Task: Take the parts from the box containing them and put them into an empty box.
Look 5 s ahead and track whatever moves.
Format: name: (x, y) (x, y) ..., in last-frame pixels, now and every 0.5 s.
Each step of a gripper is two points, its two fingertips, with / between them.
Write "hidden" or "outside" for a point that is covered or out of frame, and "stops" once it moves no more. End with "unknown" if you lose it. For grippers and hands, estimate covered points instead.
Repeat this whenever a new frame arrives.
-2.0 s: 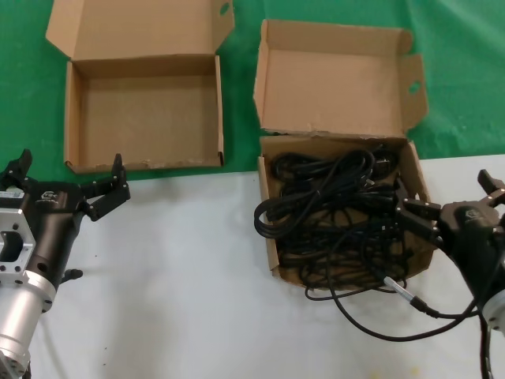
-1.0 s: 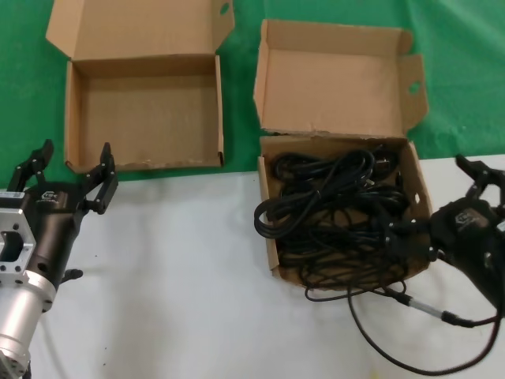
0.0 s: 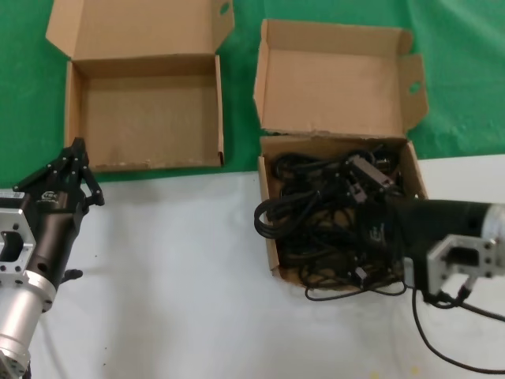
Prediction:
bundled black power cable: (316, 193) (315, 190) (314, 187) (312, 185) (301, 140) (231, 102) (170, 76) (144, 100) stops
robot's right gripper: (325, 265)/(312, 182) (304, 257)/(285, 189) (295, 238)/(283, 191) (289, 210)/(285, 192) (274, 164)/(272, 149) (191, 117)/(188, 102) (147, 88)/(144, 71) (178, 54)/(179, 27) (269, 38)/outside (285, 63)/outside (296, 87)/(355, 7)

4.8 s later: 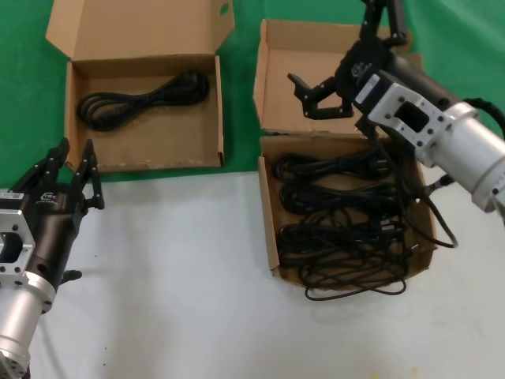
robot's left gripper: (70, 141)/(85, 142) (56, 144)/(94, 146) (36, 151)/(107, 153) (26, 156)/(111, 158) (22, 159)/(111, 161) stops
robot's right gripper: (291, 78)/outside (307, 99)/(373, 29) (329, 122)/(404, 69) (356, 147)/(436, 113) (386, 175)/(468, 159) (391, 180)/(472, 166) stops

